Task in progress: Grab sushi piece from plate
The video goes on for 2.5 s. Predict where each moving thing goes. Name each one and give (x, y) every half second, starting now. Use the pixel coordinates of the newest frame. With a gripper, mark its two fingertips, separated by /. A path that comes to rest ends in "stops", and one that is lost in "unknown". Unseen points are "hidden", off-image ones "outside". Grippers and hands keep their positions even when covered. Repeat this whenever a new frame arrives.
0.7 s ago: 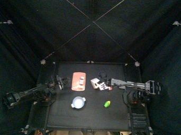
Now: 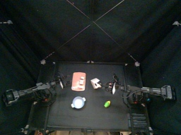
robot's left gripper: (70, 76)/(72, 81) (73, 77)/(75, 80) (78, 77)/(82, 80) (82, 75)/(87, 78) stops
robot's right gripper: (102, 88)/(104, 84) (104, 92)/(105, 86) (108, 93)/(108, 87) (108, 92)/(109, 86) (108, 90)/(109, 85) (109, 90)/(109, 85)

